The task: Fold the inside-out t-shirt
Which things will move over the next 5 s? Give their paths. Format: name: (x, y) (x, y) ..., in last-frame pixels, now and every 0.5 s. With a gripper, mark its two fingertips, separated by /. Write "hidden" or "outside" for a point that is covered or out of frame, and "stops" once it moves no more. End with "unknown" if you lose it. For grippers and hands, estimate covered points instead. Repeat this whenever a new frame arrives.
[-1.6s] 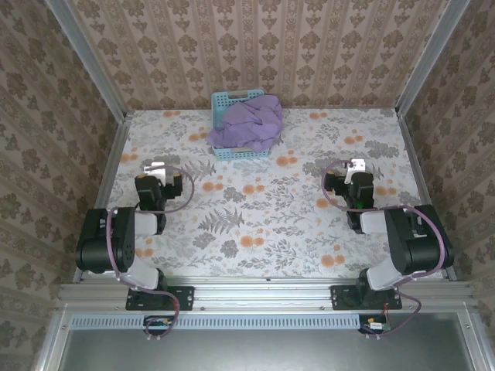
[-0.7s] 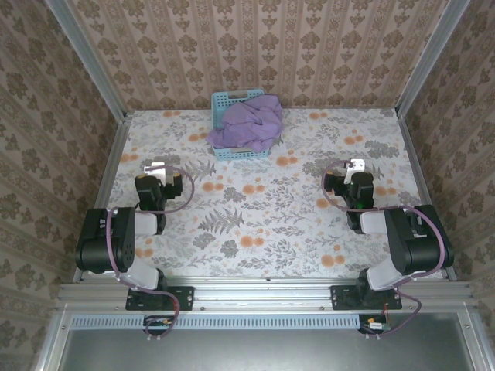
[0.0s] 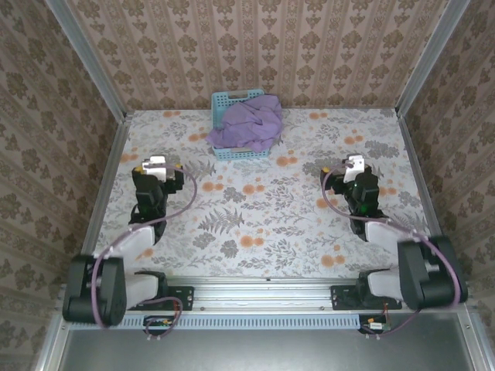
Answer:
purple t-shirt: (249, 125) (249, 125) (249, 125) (249, 125) (250, 125) (251, 125) (252, 125) (253, 124) (243, 125) (216, 128) (165, 132)
light blue plastic basket: (240, 125) (240, 125) (240, 125) (240, 125) (241, 126) (243, 126) (244, 126) (244, 126) (234, 128) (207, 131) (154, 138)
robot's left gripper: (145, 166)/(174, 166) (118, 183)/(143, 166) (155, 188)/(179, 176) (169, 182)/(194, 174) (168, 182)/(193, 174) (169, 184)/(194, 176) (177, 178)/(202, 170) (227, 135)/(251, 131) (247, 135)/(264, 132) (215, 138)/(216, 138) (150, 147)/(151, 146)
robot's right gripper: (326, 168)/(354, 165) (342, 150)/(368, 158) (299, 147)/(325, 153) (255, 137)/(282, 137) (256, 140)/(281, 140) (265, 139)/(287, 138) (254, 134)/(279, 129) (284, 137)/(311, 138) (285, 148)/(312, 150) (293, 149)/(321, 152) (298, 153)/(327, 155)

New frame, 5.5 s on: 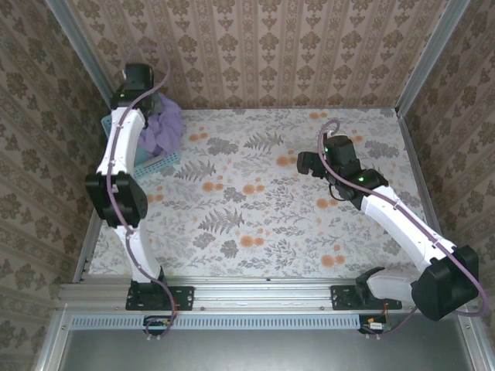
purple t-shirt: (161, 125) (238, 100) (254, 197) (253, 197) (252, 196) (252, 199) (253, 203) (254, 206) (258, 193) (260, 191) (259, 198)
robot's left gripper: (144, 107)/(146, 106) (213, 72)/(215, 73) (229, 170)/(244, 172) (203, 188)/(223, 185) (221, 201)/(229, 200) (217, 189)/(217, 189) (176, 181)/(176, 180) (189, 201)/(190, 200) (175, 164)/(175, 163) (147, 154)/(147, 154) (188, 130)/(188, 130)
robot's right gripper: (304, 158)/(333, 160) (311, 159)/(340, 163) (304, 175)/(333, 177) (269, 216)/(294, 209) (260, 236)/(280, 230) (286, 217)/(287, 217) (330, 187)/(331, 187) (314, 205)/(314, 205) (338, 163)/(339, 163) (373, 149)/(373, 149) (336, 129)/(337, 129)

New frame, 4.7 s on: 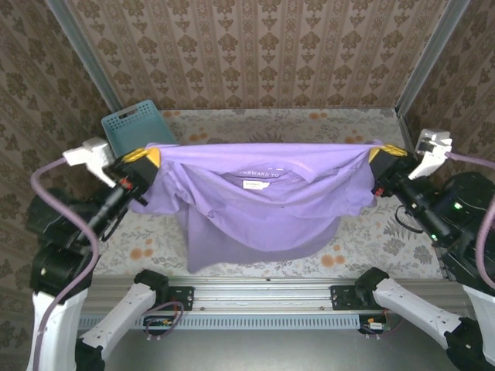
purple t-shirt: (259, 199) (259, 198) (261, 199) (261, 199) (261, 199) (261, 197) (260, 191) (259, 186) stops
robot's left gripper: (156, 147)/(156, 147) (196, 140)/(200, 139) (199, 135)/(215, 131) (205, 154)/(219, 152) (213, 150)/(214, 150) (207, 135)/(207, 135) (205, 119)/(206, 119) (196, 120)/(208, 114) (197, 164)/(214, 160) (189, 215)/(205, 212) (210, 216)/(210, 216)
robot's right gripper: (374, 144)/(374, 144) (324, 129)/(326, 129) (309, 136)/(325, 140) (304, 150)/(319, 154) (306, 148)/(306, 148) (311, 134)/(312, 134) (316, 107)/(316, 107) (311, 99)/(322, 103) (304, 158)/(319, 162) (315, 211)/(332, 216) (319, 216)/(320, 217)

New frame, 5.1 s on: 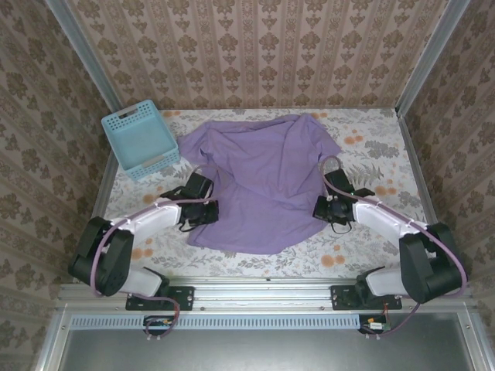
robot's left gripper: (213, 216)/(213, 216) (204, 190)/(204, 190) (205, 196)/(207, 195) (208, 200)/(227, 202) (254, 209)/(269, 221) (260, 209)/(265, 212) (264, 204)/(264, 204) (268, 189)/(268, 189) (266, 174)/(267, 174) (269, 156)/(270, 157) (273, 140)/(274, 140)
robot's right gripper: (320, 214)/(320, 214) (328, 180)/(329, 181) (311, 192)/(328, 194) (298, 213)/(315, 214) (313, 210)/(332, 216) (315, 217)/(333, 223) (298, 221)/(315, 225) (264, 224)/(279, 219) (249, 209)/(264, 203) (256, 185)/(272, 183) (253, 163)/(278, 164)

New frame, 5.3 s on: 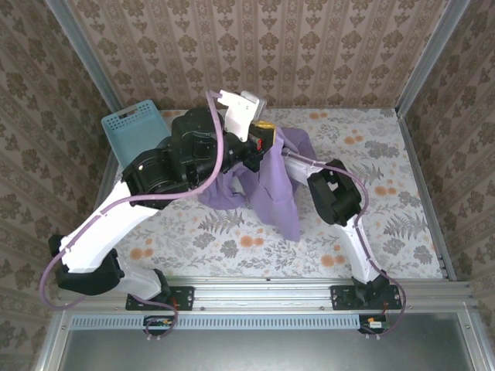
purple t-shirt: (259, 175) (257, 172) (253, 178) (248, 187) (251, 193) (253, 198) (255, 204) (256, 209) stops
robot's left gripper: (273, 129)/(274, 129) (271, 123)/(271, 124) (239, 102)/(239, 102) (190, 118)/(190, 118) (192, 155)/(195, 155) (228, 189)/(244, 193) (251, 195)/(252, 196) (218, 173)/(218, 173) (219, 185)/(234, 185) (229, 200)/(243, 198) (234, 210)/(234, 210)
robot's right gripper: (252, 161)/(276, 161) (253, 160)/(273, 158) (262, 173)/(262, 173) (261, 188)/(262, 188) (266, 189)/(266, 189) (265, 194)/(265, 193) (265, 196)/(265, 196) (281, 198)/(282, 198) (285, 214)/(286, 214) (283, 216)/(283, 216) (280, 216)/(283, 215)

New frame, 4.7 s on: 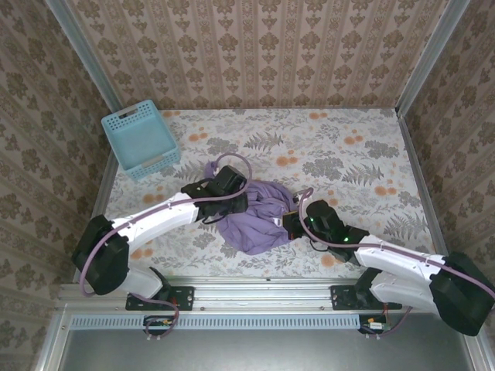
purple t-shirt: (255, 213) (256, 212) (257, 212) (261, 209) (266, 206) (265, 207) (265, 207) (263, 205) (264, 175) (271, 185) (271, 198)
robot's left gripper: (236, 203)/(243, 202) (231, 211)/(231, 211) (227, 220)/(227, 220) (220, 189)/(221, 189) (224, 188)/(224, 188) (219, 215)/(219, 215) (218, 215)/(218, 215) (218, 202)/(218, 202) (210, 96)/(210, 96) (234, 163)/(234, 163) (221, 180)/(221, 180)
robot's right gripper: (282, 216)/(283, 216) (276, 212)/(287, 207) (260, 209)/(275, 203) (277, 189)/(278, 188) (291, 211)/(295, 211) (268, 205)/(282, 201) (260, 213)/(272, 208) (272, 201)/(273, 200) (318, 101)/(319, 100) (309, 122)/(310, 122) (260, 130)/(268, 129)

